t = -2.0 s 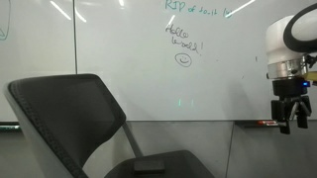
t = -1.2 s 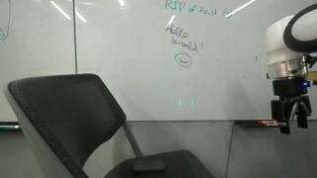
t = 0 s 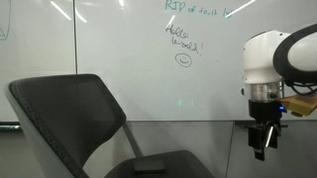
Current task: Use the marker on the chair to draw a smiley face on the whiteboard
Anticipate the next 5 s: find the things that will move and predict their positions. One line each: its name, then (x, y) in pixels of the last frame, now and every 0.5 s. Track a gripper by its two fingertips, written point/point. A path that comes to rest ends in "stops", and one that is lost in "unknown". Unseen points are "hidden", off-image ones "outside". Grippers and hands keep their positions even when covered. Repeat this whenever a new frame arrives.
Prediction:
gripper: (273, 146)/(261, 158) (258, 167)/outside outside outside outside outside outside outside outside outside outside

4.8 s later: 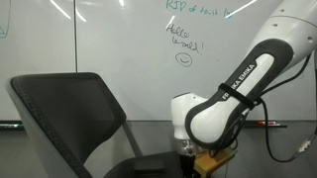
purple-capped marker: hidden (200, 169) (209, 144) (214, 126) (218, 112) (219, 102) (215, 101) (217, 106) (222, 106) (226, 104) (231, 103)
gripper: outside outside (217, 148)/(213, 150) (227, 126)/(224, 127) (228, 110)/(225, 112) (226, 104)/(223, 106) (222, 104)/(219, 106) (224, 110)/(221, 112) (230, 109)/(227, 110) (232, 105)/(230, 107) (241, 106)/(239, 109)

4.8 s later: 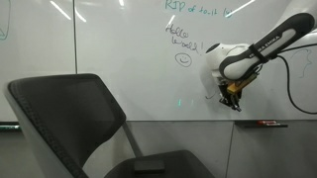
purple-capped marker: (230, 105) (232, 99) (227, 97) (220, 96) (213, 96) (210, 95) (211, 95) (212, 98) (218, 98) (224, 96) (221, 94)
gripper: (237, 107)/(235, 109) (239, 101)/(237, 103) (232, 98)/(230, 100) (227, 98)/(225, 100) (219, 99)/(216, 101) (217, 95)/(214, 97) (217, 96)/(215, 99) (217, 98)/(215, 100) (227, 102)/(225, 104) (231, 97)/(229, 100) (229, 96)/(227, 98)

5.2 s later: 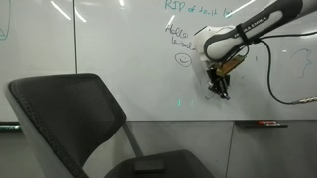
purple-capped marker: (219, 93) (212, 92) (211, 91) (211, 93) (212, 95) (223, 96) (241, 101) (248, 117) (243, 140) hidden hidden
gripper: (226, 95)/(224, 97) (219, 94)/(216, 96) (218, 92)/(216, 94) (218, 94)/(216, 96) (219, 97)/(217, 99) (228, 98)/(226, 100) (252, 105)/(249, 107) (256, 122)/(254, 125) (252, 148)/(250, 151) outside outside

